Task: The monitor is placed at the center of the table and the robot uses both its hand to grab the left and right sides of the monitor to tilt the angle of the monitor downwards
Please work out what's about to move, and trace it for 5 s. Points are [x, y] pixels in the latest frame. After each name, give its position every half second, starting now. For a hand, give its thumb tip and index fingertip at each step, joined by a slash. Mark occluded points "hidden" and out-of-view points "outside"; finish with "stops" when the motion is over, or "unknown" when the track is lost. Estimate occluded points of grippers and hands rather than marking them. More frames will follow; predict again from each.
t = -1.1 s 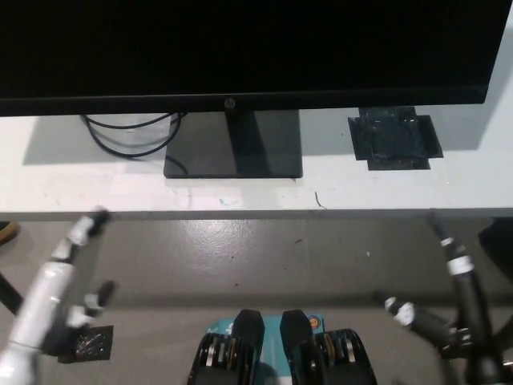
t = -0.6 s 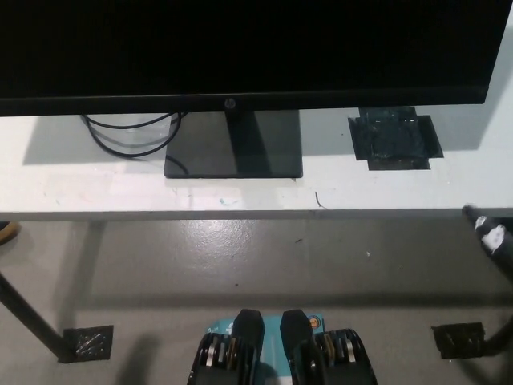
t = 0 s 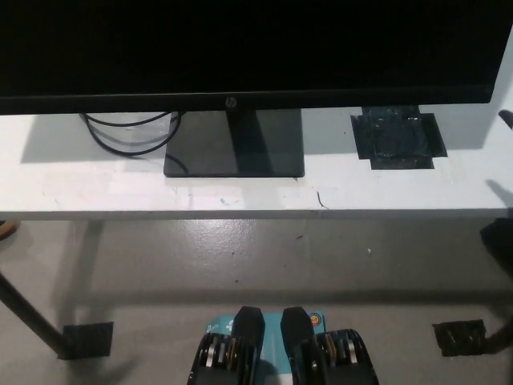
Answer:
black HP monitor: [243, 53] [243, 53] [243, 53] [242, 53] [237, 52] [236, 52] [236, 51] [237, 47] [236, 44] stops
left robot hand: outside outside outside outside outside outside outside outside [12, 89]/[0, 53] [11, 86]/[0, 52] [19, 104]/[1, 68]
right robot hand: [500, 113]/[511, 72] [475, 116]/[511, 68] [459, 79]/[505, 39] [453, 21]/[500, 2] [454, 22]/[493, 3] [454, 36]/[489, 10] [446, 52]/[483, 22] [445, 72]/[477, 35] [443, 71]/[474, 27] [443, 68]/[476, 23] [447, 91]/[482, 45]

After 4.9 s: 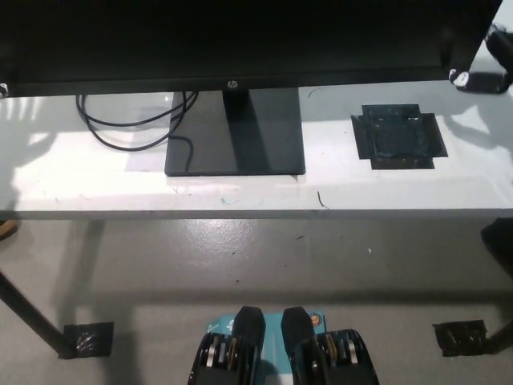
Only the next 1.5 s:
left robot hand: [10, 85]/[0, 53] [32, 188]/[3, 147] [69, 281]/[58, 227] [132, 314]/[135, 241]
right robot hand: [447, 73]/[486, 28] [458, 172]/[487, 120] [434, 271]/[467, 203] [370, 317]/[410, 234]

